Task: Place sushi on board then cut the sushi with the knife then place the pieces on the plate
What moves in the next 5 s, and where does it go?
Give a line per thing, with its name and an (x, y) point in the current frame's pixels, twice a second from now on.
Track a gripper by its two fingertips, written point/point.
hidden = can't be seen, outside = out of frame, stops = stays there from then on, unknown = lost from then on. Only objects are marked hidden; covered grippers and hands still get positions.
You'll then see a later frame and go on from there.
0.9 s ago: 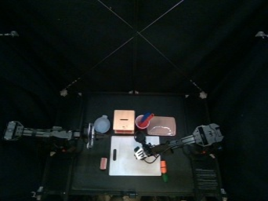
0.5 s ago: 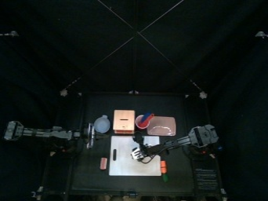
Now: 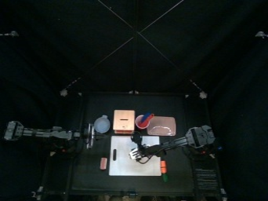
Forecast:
right gripper: (131, 156)/(137, 153) (131, 156)/(137, 153) (128, 152)/(136, 147) (126, 151)/(136, 142) (127, 147)/(136, 136) (133, 137)/(140, 126) (141, 126)/(148, 116) (146, 120)/(153, 112) (148, 118)/(155, 110) (149, 115)/(152, 111) (148, 117)/(150, 112)

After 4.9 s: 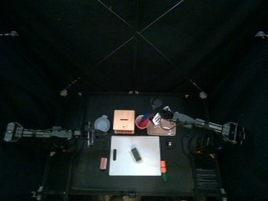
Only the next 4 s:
right gripper: (148, 117)/(150, 112) (149, 117)/(150, 113) (147, 118)/(147, 115) (146, 118)/(144, 115) (145, 118)/(143, 116) stops

